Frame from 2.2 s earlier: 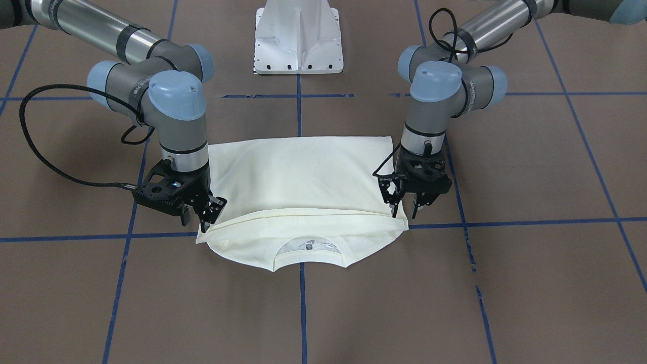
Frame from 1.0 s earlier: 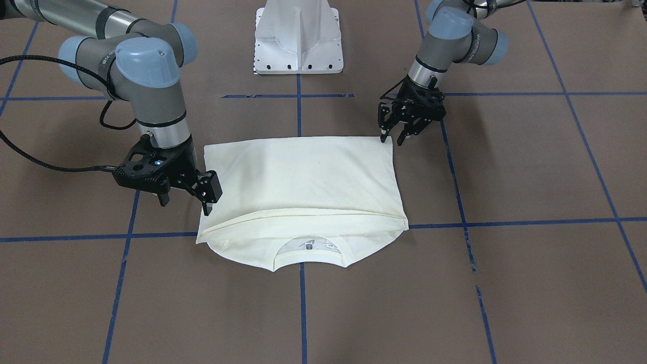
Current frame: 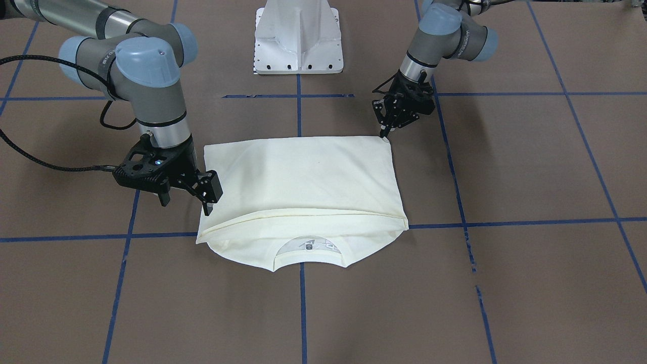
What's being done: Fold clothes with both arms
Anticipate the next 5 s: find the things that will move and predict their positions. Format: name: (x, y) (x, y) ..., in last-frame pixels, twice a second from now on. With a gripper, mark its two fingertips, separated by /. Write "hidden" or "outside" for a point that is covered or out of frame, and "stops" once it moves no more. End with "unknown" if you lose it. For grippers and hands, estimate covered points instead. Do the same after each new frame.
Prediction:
cream T-shirt: (303, 199) (332, 210) (361, 221) (376, 236) (380, 250) (380, 250) (380, 250) (380, 250) (380, 250) (380, 250) (356, 236)
robot's left gripper: (383, 137)/(382, 137) (407, 154)/(407, 154) (473, 216)/(473, 216) (480, 305)/(480, 305) (493, 324)/(476, 321) (513, 294)/(470, 282) (514, 290)/(470, 277) (515, 289)/(471, 276) (516, 288)/(472, 276) stops
robot's right gripper: (208, 213)/(168, 205) (208, 212)/(169, 204) (210, 211)/(172, 202) (219, 201)/(180, 193) (238, 193)/(200, 187) (293, 217)/(260, 209) (307, 218)/(284, 210) (310, 218)/(289, 212) (310, 217)/(291, 211) (308, 215)/(295, 211) (304, 209)/(303, 208)

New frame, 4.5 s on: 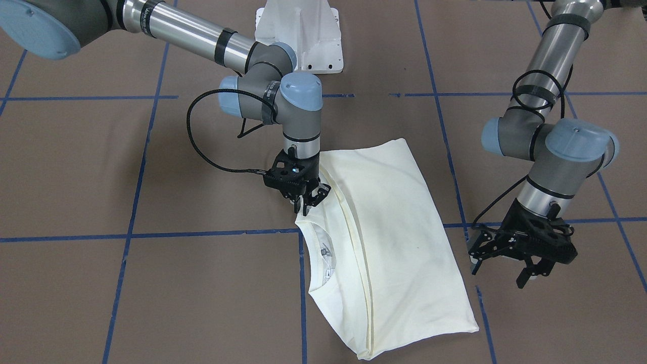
cream T-shirt: (380, 250) (356, 236) (332, 223) (318, 216) (315, 214) (312, 213) (312, 213) (312, 212) (305, 208) (300, 204) (300, 204)
robot's left gripper: (517, 285)/(474, 272) (517, 284)/(474, 271) (519, 277)/(475, 263) (517, 267)/(475, 253) (510, 261)/(469, 247) (510, 260)/(469, 246) (510, 260)/(469, 246) (510, 260)/(469, 246) (509, 260)/(469, 246) (509, 260)/(468, 246) (478, 230)/(441, 217)
robot's right gripper: (308, 215)/(295, 211) (304, 208)/(303, 208) (266, 182)/(266, 182) (244, 160)/(240, 160) (269, 138)/(237, 141) (276, 123)/(251, 131) (270, 122)/(257, 128) (261, 126)/(260, 126) (240, 118)/(240, 118) (245, 110)/(238, 111) (261, 94)/(231, 105)

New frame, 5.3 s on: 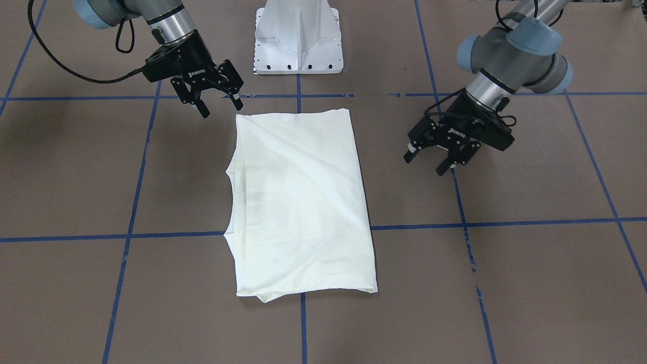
robot's left gripper: (437, 175)/(407, 163) (390, 128)/(363, 122) (359, 115)/(333, 115) (350, 113)/(334, 115) (354, 115)/(338, 118) (353, 116)/(337, 119) (351, 114)/(335, 117) (347, 116)/(337, 118) (341, 116)/(340, 116) stops
robot's right gripper: (240, 110)/(210, 117) (221, 125)/(194, 124) (219, 129)/(192, 128) (219, 129)/(193, 128) (219, 130)/(192, 128) (218, 130)/(192, 128) (217, 131)/(190, 130) (216, 133)/(189, 131) (225, 131)/(202, 128) (249, 135)/(228, 129) (254, 141)/(231, 134)

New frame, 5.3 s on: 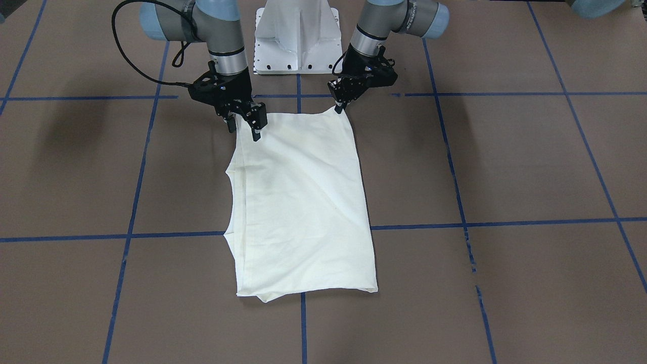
cream T-shirt: (300, 204) (300, 204) (300, 204) (300, 205) (300, 205) (300, 192) (299, 170) (298, 151) (297, 150) (296, 148) (295, 158)
robot's left gripper: (339, 113)/(338, 113) (339, 114)/(338, 114) (339, 114)/(338, 114) (339, 114)/(338, 114) (339, 114)/(338, 114) (339, 114)/(338, 114) (337, 100)/(336, 100) (343, 54)/(342, 54) (344, 50)/(343, 50) (344, 96)/(343, 96) (343, 144)/(342, 144)
robot's right gripper: (256, 140)/(234, 132) (266, 128)/(245, 120) (269, 126)/(249, 117) (272, 130)/(252, 121) (272, 132)/(258, 125) (267, 130)/(266, 130) (270, 115)/(269, 115) (265, 59)/(264, 58) (258, 59)/(257, 58) (256, 103)/(255, 103) (256, 148)/(255, 147)

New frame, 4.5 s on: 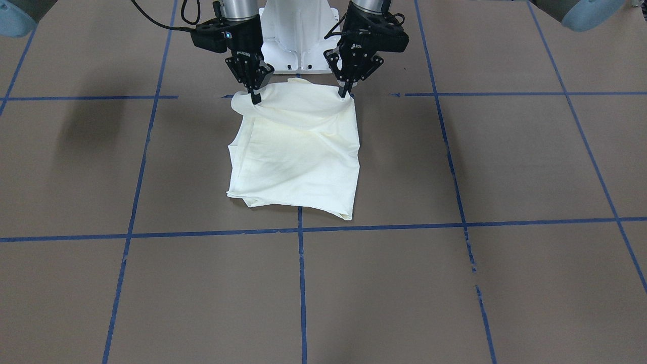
cream T-shirt: (296, 148) (295, 158) (293, 168) (293, 168) (293, 168) (293, 168) (292, 168) (292, 168) (292, 169) (291, 169) (288, 173)
robot's left gripper: (344, 96)/(343, 96) (343, 145)/(342, 145) (342, 173)/(341, 173) (342, 177)/(340, 177) (359, 181)/(335, 180) (391, 182)/(352, 174) stops
robot's right gripper: (256, 103)/(255, 103) (256, 148)/(255, 148) (254, 167)/(253, 166) (256, 174)/(253, 172) (272, 176)/(247, 168) (286, 162)/(253, 157) (292, 163)/(259, 159) (283, 182)/(252, 176) (279, 182)/(253, 177) (266, 185)/(263, 184) (246, 205)/(246, 204)

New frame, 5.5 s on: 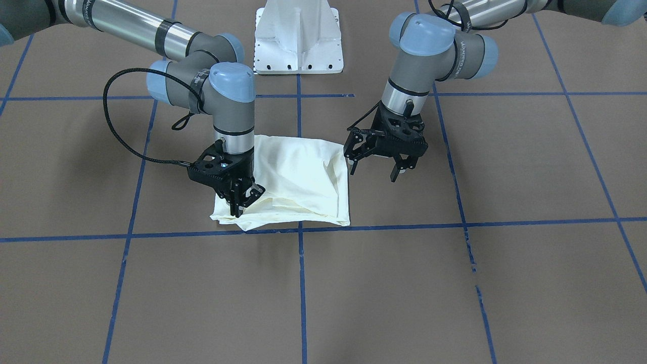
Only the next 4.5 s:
robot's left gripper: (391, 180)/(353, 173) (371, 169)/(336, 161) (342, 151)/(319, 147) (342, 155)/(325, 153) (337, 158)/(336, 158) (335, 156)/(327, 155) (341, 160)/(323, 158) (338, 160)/(322, 158) (333, 157)/(333, 157) (347, 158)/(346, 158)
robot's right gripper: (238, 216)/(235, 215) (249, 216)/(219, 209) (252, 209)/(214, 203) (250, 209)/(212, 203) (248, 210)/(209, 204) stops

